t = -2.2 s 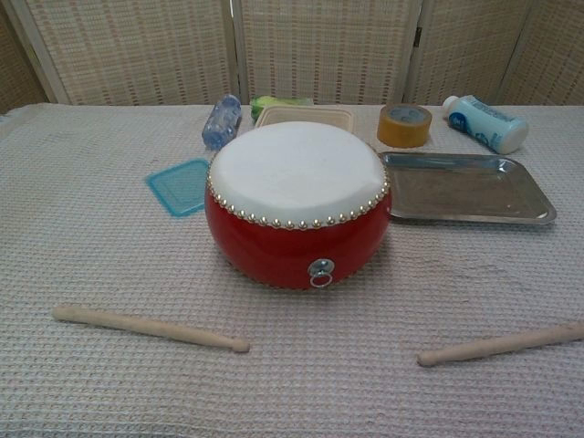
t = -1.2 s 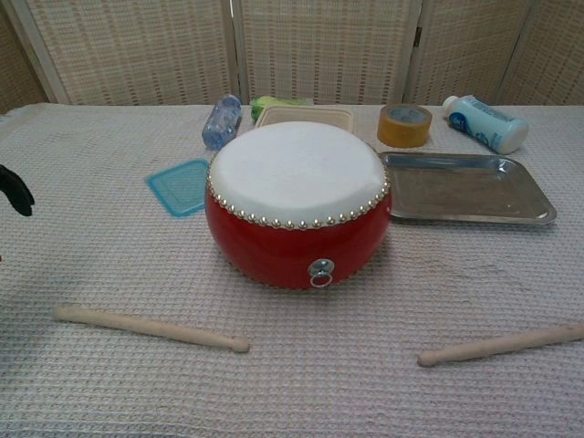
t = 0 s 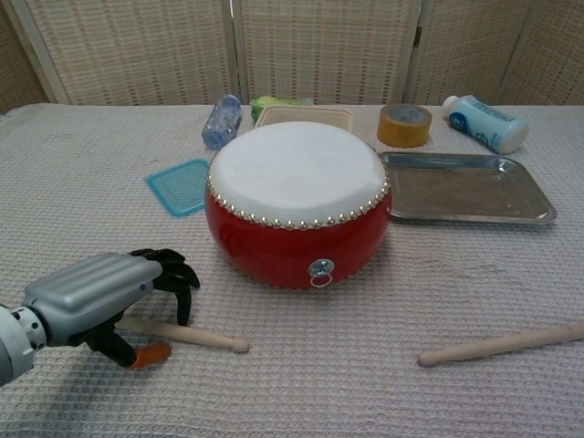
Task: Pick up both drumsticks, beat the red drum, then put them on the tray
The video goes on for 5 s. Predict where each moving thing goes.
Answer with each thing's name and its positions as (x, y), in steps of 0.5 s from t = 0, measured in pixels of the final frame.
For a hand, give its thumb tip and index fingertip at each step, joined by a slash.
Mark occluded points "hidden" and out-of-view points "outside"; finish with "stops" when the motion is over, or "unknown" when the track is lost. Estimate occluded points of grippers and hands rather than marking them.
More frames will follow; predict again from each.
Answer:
wooden drumstick: (151, 329) (153, 323) (144, 276) (118, 239) (92, 225) (79, 219) (73, 222) (63, 226) (60, 228) (66, 234) (84, 238)
left robot hand: (169, 349)/(182, 323) (177, 337)/(184, 317) (161, 276)/(167, 268) (125, 218)/(136, 214) (99, 189)/(116, 181) (98, 174)/(113, 166) (101, 170)/(102, 164) (103, 180)/(84, 174) (118, 214)/(87, 202) (146, 258)/(106, 243) (163, 283)/(122, 261)

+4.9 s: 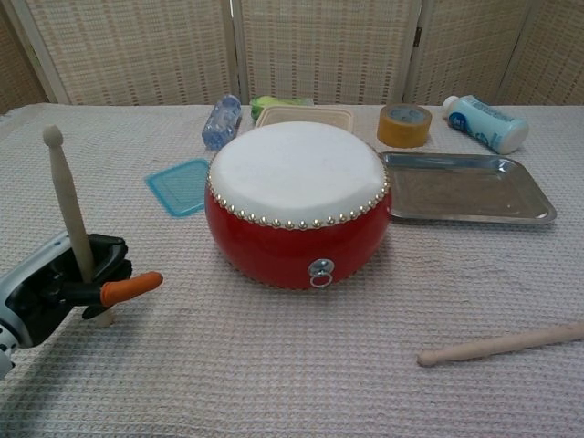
wooden drumstick: (80, 235) (100, 245) (78, 233) (15, 202) (4, 215) (4, 223) (2, 215) (2, 220) (3, 226) (3, 229) (1, 231)
wooden drumstick: (513, 342) (513, 342) (513, 342) (513, 342) (513, 342) (513, 342) (514, 297) (518, 221) (544, 213) (548, 220) (543, 220)
left robot hand: (161, 278)/(119, 256) (153, 278)/(123, 269) (112, 251)/(90, 254) (57, 216)/(30, 219) (45, 231)/(15, 236) (47, 240)/(17, 243) (42, 239)/(12, 239) (46, 242)/(14, 243) (48, 247)/(16, 249) (47, 251)/(15, 251) (41, 253)/(10, 253)
right robot hand: outside outside outside (579, 337)/(542, 288) (511, 356)/(484, 323) (491, 361)/(470, 339) (486, 305)/(474, 281) (520, 210)/(510, 192) (562, 181)/(545, 169) (559, 203)/(535, 185) (524, 246)/(539, 234)

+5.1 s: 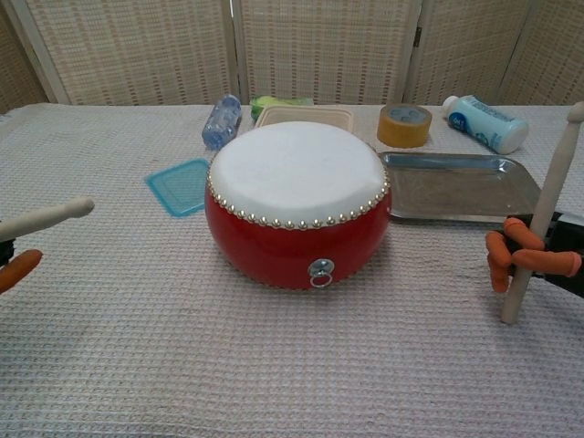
wooden drumstick: (1, 232) (1, 235) (0, 236) (1, 232) (19, 187) (86, 120) (142, 125) (165, 132) (163, 118) (174, 140) (176, 138)
wooden drumstick: (541, 220) (535, 223) (509, 232) (504, 233) (530, 153) (454, 101) (409, 102) (402, 95) (406, 120) (402, 94) (400, 93)
left robot hand: (39, 254)/(8, 254) (38, 257)/(7, 256) (35, 259)/(5, 257) (37, 252)/(6, 250) (52, 202)/(22, 197) (93, 133)/(71, 131) (138, 137)/(120, 137) (159, 143)/(142, 142) (157, 128)/(139, 127) (164, 150)/(147, 148) (167, 149)/(150, 148)
right robot hand: (515, 257)/(540, 246) (484, 286)/(546, 271) (463, 296)/(531, 276) (464, 281)/(534, 262) (504, 207)/(561, 174) (449, 147)/(483, 109) (411, 144)/(433, 109) (404, 138)/(427, 103) (412, 160)/(431, 127) (406, 137)/(427, 102) (403, 135)/(425, 101)

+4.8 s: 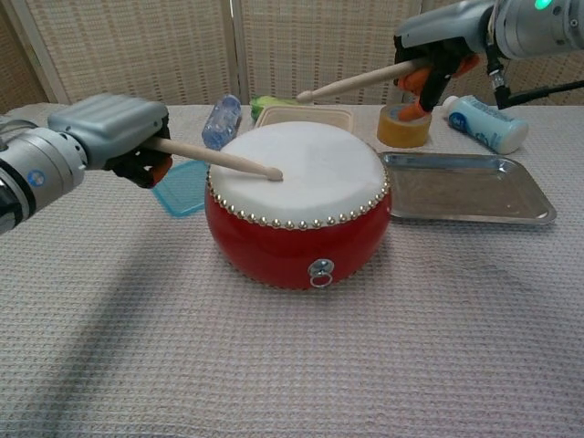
wooden drumstick: (181, 150) (171, 125) (170, 120) (149, 102) (124, 107) (119, 110) (124, 105) (173, 94) (225, 88) (243, 77) (255, 83)
wooden drumstick: (398, 70) (402, 118) (407, 119) (464, 94) (505, 139) (475, 181) (469, 190) (473, 200) (476, 208) stops
left robot hand: (170, 161)/(153, 160) (165, 135)/(146, 135) (162, 129)/(145, 129) (145, 114)/(125, 113) (125, 120)/(105, 119) (120, 122)/(99, 121) (126, 118)/(105, 117) (169, 110)/(149, 109) (210, 102)/(192, 101) (225, 89)/(211, 91) (235, 94)/(220, 95)
right robot hand: (401, 116)/(424, 80) (406, 157)/(426, 126) (411, 156)/(431, 126) (457, 136)/(487, 102) (503, 171)/(524, 147) (484, 193)/(481, 174) (478, 184)/(475, 167) (440, 121)/(430, 102) (374, 94)/(367, 79) (301, 133)/(303, 116) (271, 125)/(274, 85)

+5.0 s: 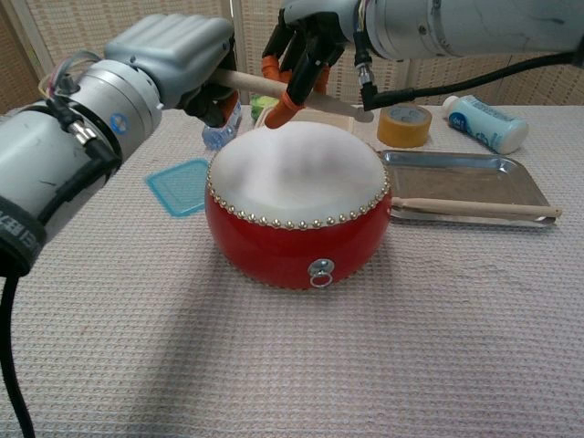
wooden drumstick: (255, 84) (261, 85) (269, 87) (292, 94) (323, 94) (407, 84) (485, 103) (498, 150) (467, 185) (464, 191) (464, 191)
left robot hand: (235, 95)/(221, 95) (238, 95)/(224, 95) (242, 98)/(229, 96) (245, 103)/(232, 98) (236, 102)/(219, 100) (195, 92)/(178, 91) (131, 105)/(131, 59) (66, 127)/(68, 40) (36, 130)/(31, 37) outside outside
right robot hand: (269, 124)/(272, 82) (266, 128)/(272, 84) (270, 128)/(278, 85) (282, 132)/(289, 89) (316, 135)/(319, 88) (406, 127)/(411, 79) (484, 138)/(487, 97) (504, 173)/(501, 142) (483, 193)/(485, 171) (540, 149)/(534, 116) outside

